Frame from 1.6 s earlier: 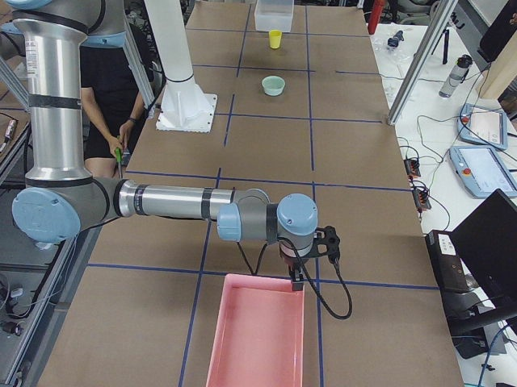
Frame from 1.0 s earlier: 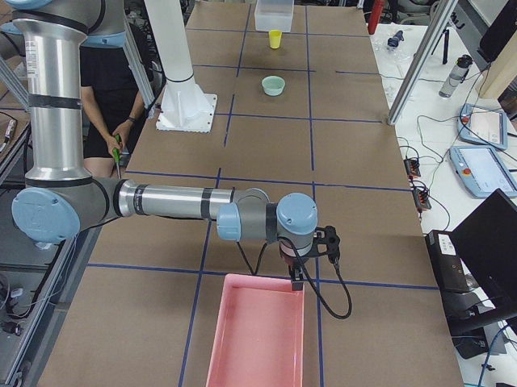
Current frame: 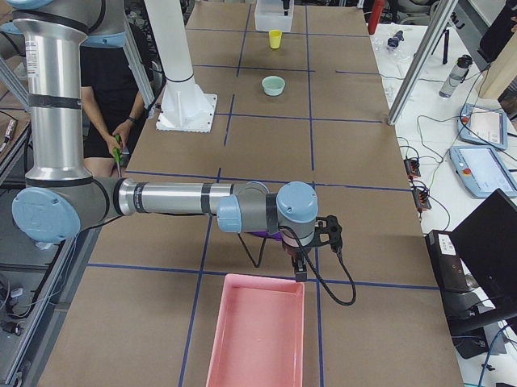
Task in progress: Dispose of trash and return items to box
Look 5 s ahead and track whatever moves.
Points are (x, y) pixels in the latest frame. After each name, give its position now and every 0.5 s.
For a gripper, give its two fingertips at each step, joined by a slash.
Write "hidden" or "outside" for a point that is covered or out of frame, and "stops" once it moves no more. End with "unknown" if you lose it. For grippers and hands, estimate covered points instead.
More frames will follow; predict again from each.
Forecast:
yellow cup: (275, 39) (275, 39) (275, 39) (276, 39) (276, 38) (276, 37) (281, 27) (288, 14) (293, 2) hidden hidden
robot's left gripper: (286, 12)/(285, 18) (278, 23)/(277, 29) (275, 28)/(274, 34) (275, 31)/(274, 37) (274, 36)/(274, 39) (275, 37)/(275, 37) (279, 29)/(279, 29) (285, 13)/(285, 13) outside outside outside
robot's right gripper: (295, 246)/(300, 276) (295, 246)/(300, 276) (295, 246)/(299, 276) (295, 247)/(299, 276) (294, 247)/(298, 277) (294, 247)/(298, 277) (294, 247)/(298, 277) (296, 239)/(299, 268) (290, 221)/(292, 247) (279, 207)/(278, 230) (269, 208)/(269, 229)

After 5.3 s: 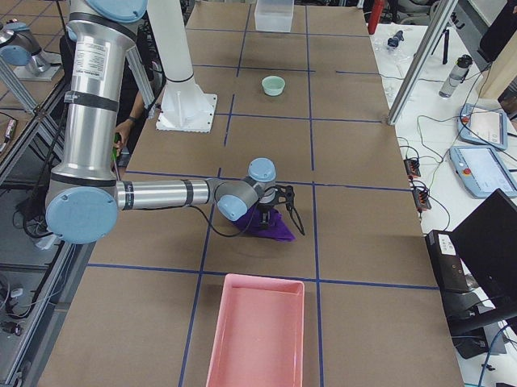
yellow cup: hidden hidden hidden hidden (277, 6) (276, 13) (274, 18) stops
purple cloth: (261, 223) (264, 222) (269, 217) (277, 207) (284, 197) (289, 191) (292, 189) (292, 194) (291, 203) (281, 248) (271, 293)
robot's left gripper: outside outside outside outside (276, 7)/(276, 7) (274, 14)/(274, 15) (277, 12)/(275, 15) outside/(285, 0) outside (298, 9)/(298, 16) (294, 23)/(294, 29)
robot's right gripper: (266, 209)/(266, 229) (266, 217)/(265, 222) (272, 209)/(272, 211) (278, 193)/(278, 195) (287, 188)/(287, 189) (291, 182)/(291, 184) (294, 180)/(294, 181) (294, 180)/(294, 181) (296, 192)/(296, 193) (295, 231)/(295, 232) (281, 291)/(281, 293)

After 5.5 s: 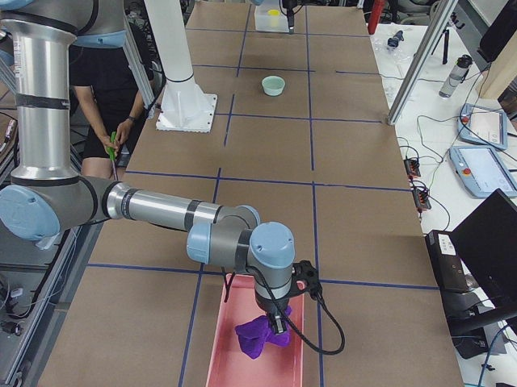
mint green bowl: (273, 85) (273, 85) (273, 85) (273, 85) (273, 85) (273, 85) (275, 81) (283, 64) (291, 47) (297, 28) (301, 8)
robot's left gripper: (288, 33)/(289, 39) (281, 46)/(283, 52) (275, 65)/(277, 71) (272, 73)/(274, 80) (272, 77)/(274, 84) (271, 81)/(272, 86) (271, 83)/(271, 83) (275, 64)/(275, 64) (287, 46)/(287, 46) (298, 25)/(298, 26) (305, 1)/(305, 2)
robot's right gripper: (272, 323)/(273, 327) (278, 295)/(282, 324) (290, 263)/(293, 294) (294, 246)/(293, 274) (293, 243)/(292, 271) (293, 242)/(292, 271) (293, 242)/(293, 270) (293, 242)/(293, 270) (292, 238)/(291, 266) (289, 233)/(289, 261) (289, 232)/(289, 260)

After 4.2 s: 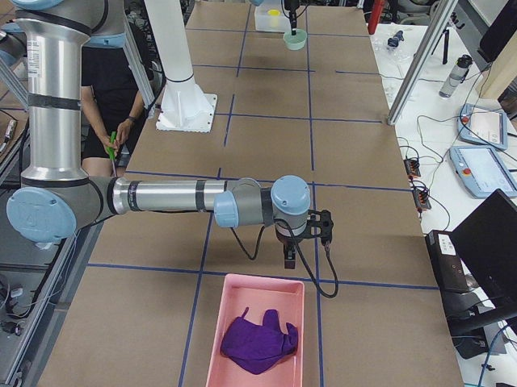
mint green bowl: (295, 40) (299, 19) (302, 1) (290, 1) (279, 1) (277, 6) (276, 12) stops
robot's left gripper: (292, 38)/(292, 38) (302, 14)/(302, 14) outside outside outside outside outside outside stops

